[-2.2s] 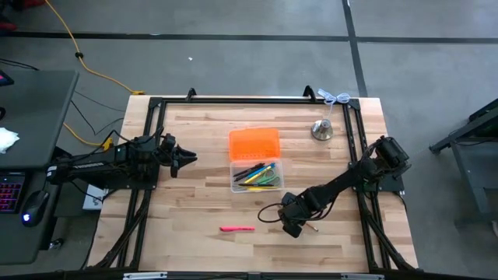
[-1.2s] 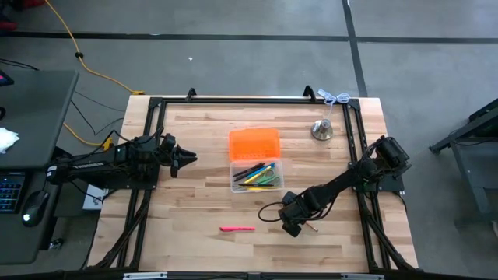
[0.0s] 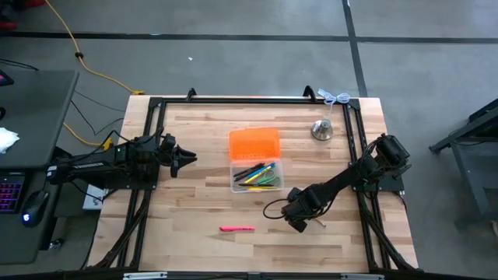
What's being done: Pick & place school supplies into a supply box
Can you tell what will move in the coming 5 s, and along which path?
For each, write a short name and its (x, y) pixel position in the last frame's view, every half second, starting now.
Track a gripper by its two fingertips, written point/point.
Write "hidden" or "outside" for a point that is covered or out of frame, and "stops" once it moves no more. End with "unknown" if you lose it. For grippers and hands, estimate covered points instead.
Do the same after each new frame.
orange pencil: (306, 213) (313, 210) (319, 206) (320, 204) (307, 198) (284, 183) (281, 171) (278, 159) (277, 163) (279, 177) (296, 189)
robot's right gripper: (306, 211)/(306, 211) (312, 208)/(312, 208) (319, 204)/(319, 204) (321, 202)/(321, 202) (308, 204)/(308, 204) (279, 181)/(279, 181) (276, 162)/(276, 162) (276, 158)/(276, 158) (275, 161)/(275, 161) (279, 180)/(279, 180) (307, 204)/(307, 204)

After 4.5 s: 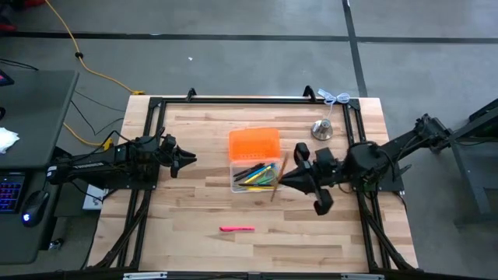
orange pencil: (279, 177) (296, 189) (312, 201) (293, 188) (275, 168) (267, 163) (262, 164) (262, 166) (260, 167) (257, 167) (256, 170)
robot's right gripper: (279, 180)/(279, 180) (307, 204)/(307, 204) (319, 210)/(319, 210) (294, 197)/(294, 197) (274, 168)/(274, 168) (267, 161)/(267, 161) (256, 166)/(256, 166) (256, 171)/(256, 171) (260, 160)/(260, 160) (251, 162)/(251, 162) (255, 169)/(255, 169)

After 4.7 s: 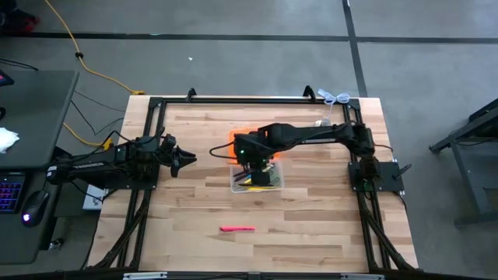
orange pencil: (256, 167) (256, 172) (254, 175) (256, 177) stops
robot's right gripper: (252, 165)/(252, 165) (254, 169)/(254, 169) (252, 172)/(252, 172) (256, 176)/(256, 176) (256, 177)/(256, 177) (255, 177)/(255, 177) (261, 181)/(261, 181) (260, 181)/(259, 180) (261, 182)/(260, 178) (262, 172)/(261, 167) (262, 161)/(261, 156)

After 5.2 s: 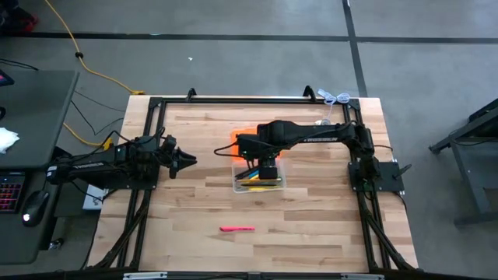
robot's left gripper: (196, 159)/(197, 163) (196, 159)/(197, 163) (196, 159)/(197, 163) (198, 158)/(197, 162) (201, 157)/(200, 161) (209, 157)/(209, 162) (220, 169)/(220, 175) (223, 188)/(223, 194) (227, 208)/(227, 214) (236, 217)/(237, 224) (235, 219)/(237, 225)
robot's right gripper: (263, 159)/(263, 153) (264, 155)/(264, 150) (272, 153)/(272, 147) (284, 142)/(285, 136) (301, 133)/(302, 126) (312, 136)/(314, 130) (311, 150)/(313, 145) (305, 159)/(307, 154) (301, 166)/(302, 162) (309, 173)/(309, 168) (320, 176)/(319, 170)

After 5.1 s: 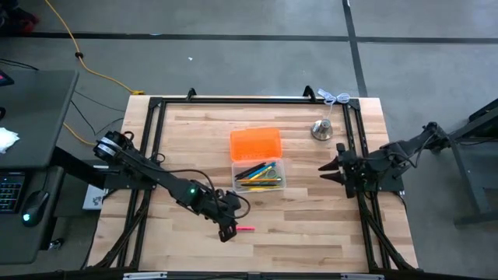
robot's left gripper: (235, 218)/(237, 225) (233, 222)/(235, 228) (234, 226)/(236, 233) (237, 228)/(238, 235) (236, 227)/(237, 234) (237, 226)/(238, 233) (236, 223)/(237, 229) (236, 225)/(237, 227) (243, 221)/(244, 223) (246, 206)/(247, 208) (243, 198)/(244, 201)
robot's right gripper: (319, 177)/(318, 172) (314, 182)/(313, 177) (313, 183)/(312, 179) stops

